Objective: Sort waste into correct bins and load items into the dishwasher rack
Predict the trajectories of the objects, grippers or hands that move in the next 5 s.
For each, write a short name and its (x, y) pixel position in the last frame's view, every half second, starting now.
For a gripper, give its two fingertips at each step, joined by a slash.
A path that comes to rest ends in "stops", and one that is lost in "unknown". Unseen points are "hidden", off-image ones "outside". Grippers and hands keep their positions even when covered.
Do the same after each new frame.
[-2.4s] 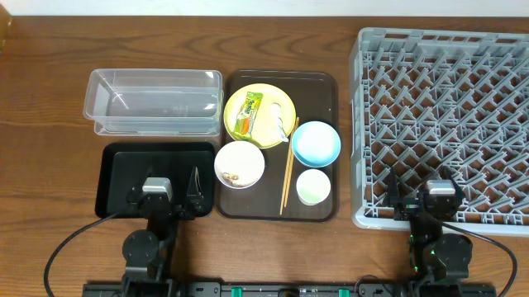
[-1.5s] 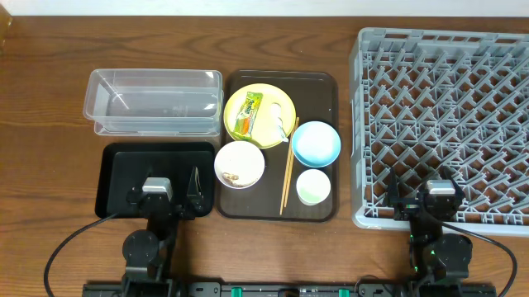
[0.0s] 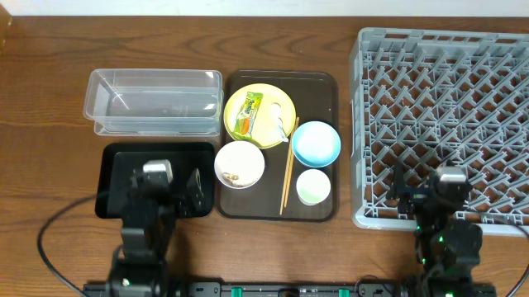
crumpled white tissue: (279, 122) (279, 122) (279, 122) (279, 122) (279, 122) (279, 122) (277, 118) hidden hidden hidden (182, 122)
left gripper: (134, 172)/(197, 169) (170, 160)/(200, 161) (197, 141)/(207, 144) (241, 111)/(252, 111) (269, 122)/(287, 124) (277, 130)/(285, 131) (275, 127)/(282, 129) (238, 114)/(245, 116) (203, 105)/(215, 108) (229, 107)/(243, 109) (242, 118)/(258, 121)
right gripper: (398, 161)/(452, 159) (391, 169)/(411, 151) (386, 174)/(387, 146) stops

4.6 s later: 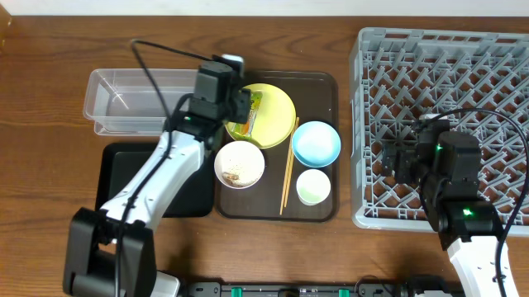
green and orange snack wrapper: (247, 115) hidden hidden (254, 97) (228, 85) (199, 100) (184, 105) stops
left gripper: (236, 107)/(250, 109) (243, 120)/(260, 125) (246, 117)/(257, 120) (249, 114)/(255, 116) (225, 101)/(234, 103) (194, 101)/(210, 104) (220, 127)/(236, 131) (253, 154)/(270, 160) (259, 163)/(273, 167) (261, 164)/(270, 167) (259, 159)/(267, 163)

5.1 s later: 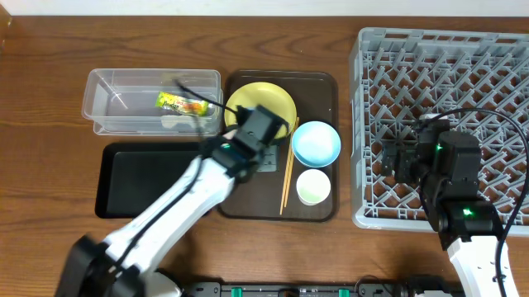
white bowl: (237, 154) (190, 156) (195, 149) (183, 152) (181, 151) (180, 148) (179, 146) (179, 144) (179, 144) (191, 148) (212, 153)
rice and food scraps: hidden (190, 163) (184, 158) (172, 180) (170, 184) stops
left gripper: (259, 158)/(266, 161) (205, 141)/(212, 142) (192, 136)/(198, 132) (173, 139)/(178, 133) (169, 137)/(173, 131) (168, 135)/(171, 129) (167, 132)/(170, 126) (167, 130)/(170, 125) (167, 130)/(170, 125) (186, 137)/(190, 133) (217, 148)/(223, 146)

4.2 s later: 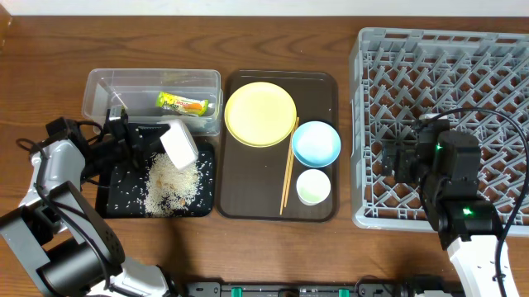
white bowl: (179, 144) (200, 150) (221, 155) (242, 160) stops
white cup: (313, 187) (313, 187) (313, 187) (313, 187) (313, 187) (313, 187) (298, 162) (287, 134) (297, 108) (312, 121) (317, 124)
left gripper: (167, 130)/(170, 125) (198, 141)/(203, 138) (230, 152)/(236, 152) (261, 163)/(269, 165) (260, 155)/(274, 160) (290, 177)/(303, 180) (281, 157)/(288, 155) (275, 135)/(277, 129) (282, 112)/(285, 109) (292, 123)/(295, 118) (296, 126)/(299, 121)
right gripper: (384, 173)/(384, 144) (384, 173)/(384, 144) (384, 173)/(384, 144) (384, 173)/(384, 144) (384, 173)/(384, 144) (384, 173)/(384, 144) (383, 171)/(384, 141) (372, 165)/(379, 137) (330, 150)/(355, 127) (317, 149)/(334, 117) (313, 145)/(326, 109)

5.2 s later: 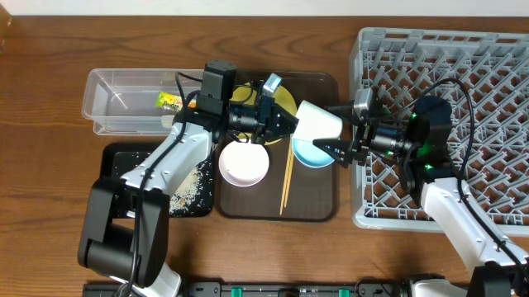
white cup: (317, 124) (317, 124) (316, 124) (324, 128) (348, 121) (417, 132) (438, 159) (434, 167) (434, 166) (436, 147) (433, 143)
left gripper: (296, 126)/(299, 121) (295, 126)/(299, 121) (295, 126)/(298, 120) (274, 137)/(279, 131) (244, 145)/(251, 134) (227, 149)/(228, 128) stops
right gripper: (313, 143)/(325, 108) (311, 143)/(324, 110) (308, 144)/(322, 112) (315, 144)/(331, 114) (337, 136)/(356, 110) (406, 145)/(426, 121) (425, 162)/(441, 140) (420, 167)/(436, 147) (418, 167)/(436, 146) (423, 149)/(437, 127) (421, 145)/(434, 123)

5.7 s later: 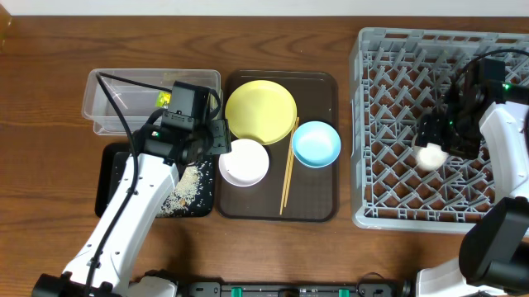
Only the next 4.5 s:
right gripper: (416, 144)/(426, 116) (417, 144)/(426, 116) (423, 146)/(431, 121) (417, 155)/(424, 125) (423, 152)/(430, 125) (431, 147)/(437, 119) (431, 145)/(437, 116) (426, 147)/(433, 120) (428, 145)/(436, 118) (412, 127)/(419, 101)

